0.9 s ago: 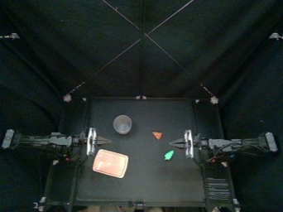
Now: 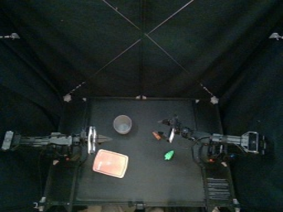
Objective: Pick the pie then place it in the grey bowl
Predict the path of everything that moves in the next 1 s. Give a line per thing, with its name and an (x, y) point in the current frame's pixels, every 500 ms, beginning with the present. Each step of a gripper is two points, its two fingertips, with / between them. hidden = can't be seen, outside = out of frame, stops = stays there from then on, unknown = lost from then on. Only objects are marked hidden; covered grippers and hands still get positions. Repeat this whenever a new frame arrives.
right gripper: (157, 122)/(158, 132) (151, 122)/(153, 133) (155, 128)/(154, 138)

